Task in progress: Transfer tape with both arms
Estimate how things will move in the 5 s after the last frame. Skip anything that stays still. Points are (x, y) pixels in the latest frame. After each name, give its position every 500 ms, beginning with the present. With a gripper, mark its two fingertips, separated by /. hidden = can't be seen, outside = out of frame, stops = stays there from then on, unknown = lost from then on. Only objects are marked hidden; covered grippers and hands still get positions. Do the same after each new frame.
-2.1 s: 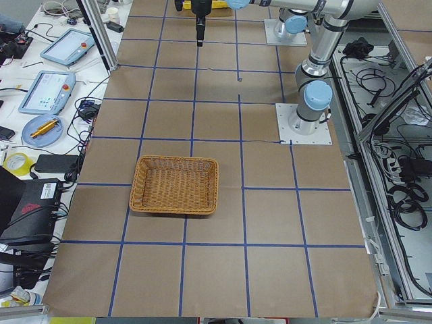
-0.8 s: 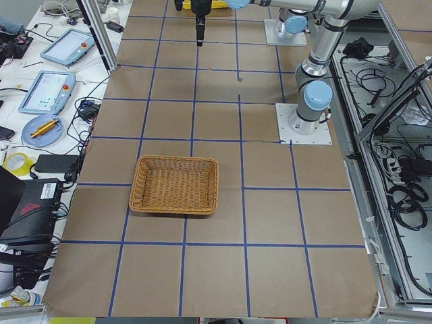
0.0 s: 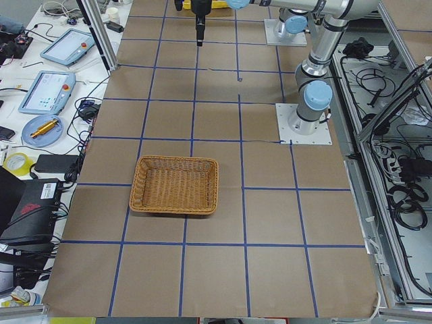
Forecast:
yellow tape roll: hidden hidden hidden hidden hidden hidden hidden hidden hidden (189, 9) (187, 22)
left gripper: outside outside outside outside outside outside outside outside outside (187, 14)/(185, 11) (184, 26)/(182, 24)

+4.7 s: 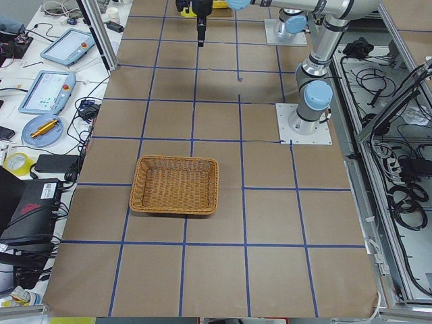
yellow tape roll: (189, 9) (186, 31) (183, 53) (182, 65) (182, 65) (182, 66) (182, 66) (181, 65) (179, 63) (174, 85) (169, 119)
right gripper: (200, 47)/(200, 41) (199, 53)/(199, 47) (198, 59)/(198, 54) (195, 64)/(195, 58) (189, 67)/(189, 62) (183, 71)/(183, 66) (180, 73)/(181, 68) (179, 74)/(179, 70) (178, 71)/(177, 68) (171, 95)/(168, 92) (162, 130)/(157, 128)
left gripper: (187, 14)/(185, 11) (183, 36)/(180, 33) (178, 58)/(176, 55) outside outside outside outside outside outside outside outside

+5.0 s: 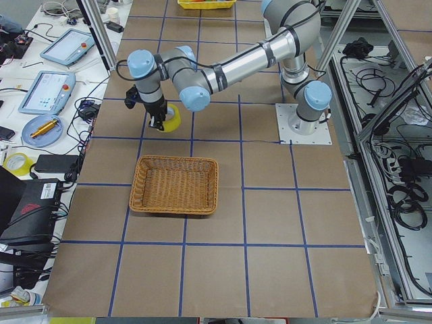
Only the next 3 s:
yellow tape roll: (169, 118) (168, 156) (168, 166) (169, 173) (169, 179) stops
right gripper: (162, 130)/(157, 127) (159, 169)/(154, 167) (160, 154)/(154, 151) (162, 132)/(156, 129) (164, 110)/(157, 106) (182, 80)/(178, 76) (203, 49)/(203, 44)

